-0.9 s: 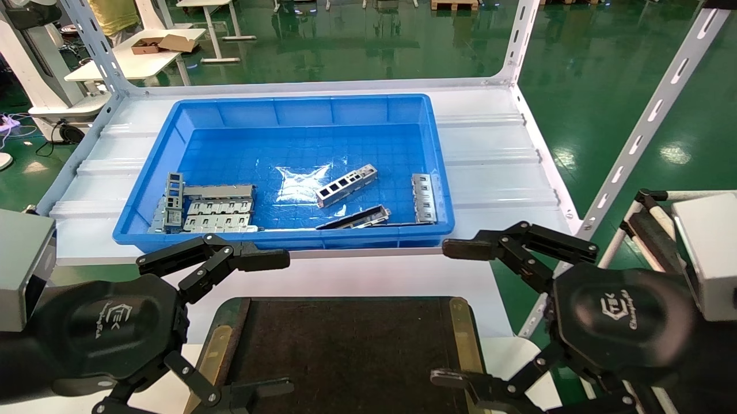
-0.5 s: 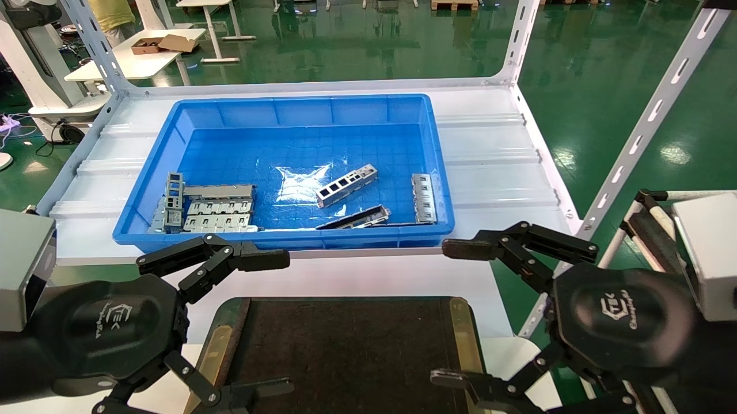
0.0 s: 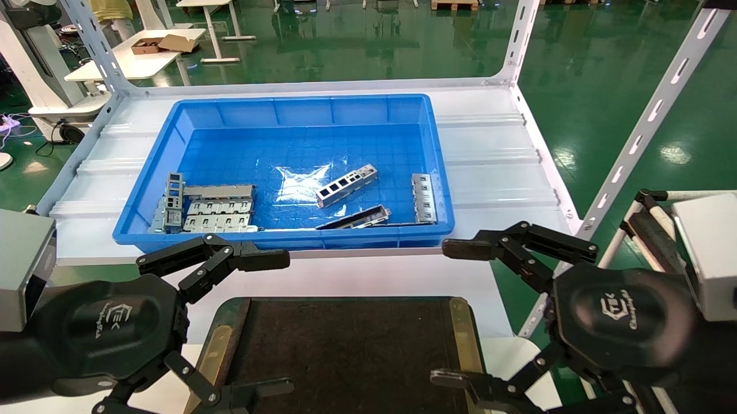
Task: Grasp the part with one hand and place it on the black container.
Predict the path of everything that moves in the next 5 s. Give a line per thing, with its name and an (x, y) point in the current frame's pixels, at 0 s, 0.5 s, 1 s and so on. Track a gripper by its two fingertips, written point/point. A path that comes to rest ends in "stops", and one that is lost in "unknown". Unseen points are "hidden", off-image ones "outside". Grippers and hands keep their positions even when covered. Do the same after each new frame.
slotted silver metal bracket: (347, 185) (347, 185) (347, 185) (347, 185) (347, 185) (347, 185) (347, 186) (347, 186) (348, 167) (358, 153) (366, 218)
robot's left gripper: (274, 376)/(274, 273) (281, 353)/(276, 258) (314, 264)/(294, 202) (348, 197)/(321, 158) (364, 187)/(335, 157) (359, 190)/(330, 164) (352, 190)/(328, 170) (347, 186)/(334, 176) (345, 158)/(339, 154) (351, 134)/(345, 129) (359, 221)/(355, 212)
robot's right gripper: (442, 377)/(442, 246) (442, 377)/(442, 246) (442, 377)/(442, 246) (442, 377)/(442, 246) (442, 377)/(442, 246) (441, 375)/(441, 248) (430, 357)/(432, 259) (419, 327)/(421, 281) (417, 308)/(417, 297) stops

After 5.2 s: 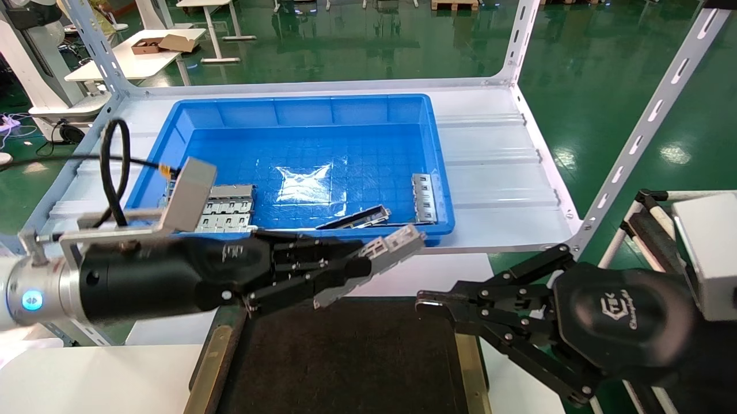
slotted silver metal bracket: (368, 266) (346, 335) (346, 337) (347, 340) (345, 345) (343, 350) stops
robot's left gripper: (354, 260)/(350, 251) (340, 329)/(334, 323) (358, 350)/(352, 347) (346, 339)/(339, 339) (340, 338)/(333, 339) (340, 346)/(333, 347) (339, 350)/(332, 352) (341, 350)/(332, 352) (349, 347)/(330, 348) (357, 367)/(326, 359) (344, 387)/(314, 364)
robot's right gripper: (417, 306)/(417, 299) (417, 306)/(417, 299) (417, 306)/(417, 299) (417, 306)/(417, 299) (417, 306)/(417, 299) (417, 306)/(417, 299) (417, 306)/(417, 299) (417, 310)/(418, 296) (420, 331)/(422, 277) (432, 361)/(434, 256) (441, 376)/(442, 247)

